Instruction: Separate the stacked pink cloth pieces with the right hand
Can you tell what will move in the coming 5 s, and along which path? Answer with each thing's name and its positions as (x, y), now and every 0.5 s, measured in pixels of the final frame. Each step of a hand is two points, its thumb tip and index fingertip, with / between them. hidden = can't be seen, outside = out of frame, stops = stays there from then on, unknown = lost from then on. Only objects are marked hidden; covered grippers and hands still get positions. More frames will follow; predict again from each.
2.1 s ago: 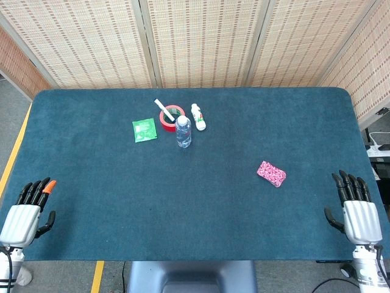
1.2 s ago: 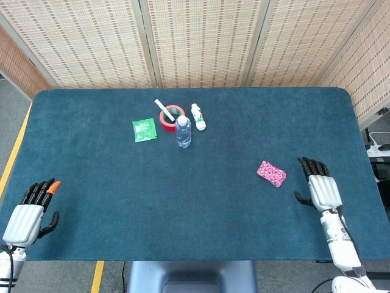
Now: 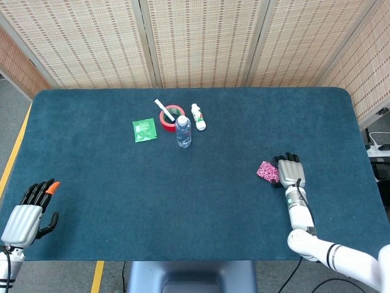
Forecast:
pink patterned cloth piece: (272, 174) (272, 174) (271, 173) (271, 173) (271, 173) (271, 174) (271, 173) (271, 173) (271, 172) (261, 179) (244, 192)
right robot hand: (272, 183)/(275, 158) (275, 183)/(277, 157) (271, 184)/(272, 159) (269, 183)/(271, 159) (269, 184)/(271, 159) (269, 184)/(271, 161) (268, 183)/(271, 159) (268, 182)/(271, 159) (269, 181)/(272, 158) (260, 189)/(261, 165) (243, 202)/(240, 178)

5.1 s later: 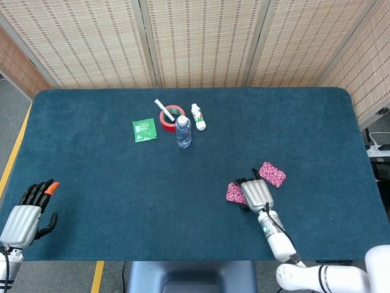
pink patterned cloth piece: (272, 175) (272, 175) (272, 175) (272, 175) (272, 175) (272, 175) (271, 175) (271, 174) (270, 174) (273, 188) (280, 210)
left robot hand: (55, 214)/(58, 183) (54, 212)/(60, 184) (54, 212)/(60, 184) (55, 213)/(61, 185) (55, 214)/(62, 185) (56, 213)/(63, 185) (56, 213)/(63, 185) (56, 214)/(63, 186) (56, 214)/(62, 186) (56, 214)/(63, 186) (58, 215)/(66, 187)
right robot hand: (240, 204)/(236, 181) (250, 204)/(242, 173) (263, 194)/(261, 162) (273, 186)/(276, 156) (271, 185)/(273, 159) (269, 184)/(272, 161) (268, 184)/(271, 160) (267, 183)/(272, 160) (267, 183)/(270, 160) (271, 198)/(271, 175) (280, 220)/(277, 197)

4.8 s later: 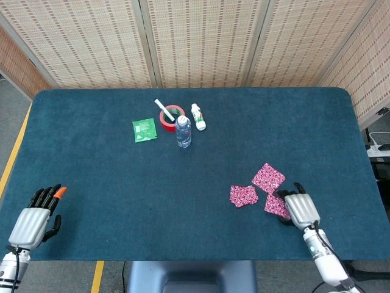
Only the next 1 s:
pink patterned cloth piece: (278, 207) (282, 214) (282, 214)
right robot hand: (278, 217)/(276, 193) (282, 225)/(277, 201) (291, 220)/(283, 186)

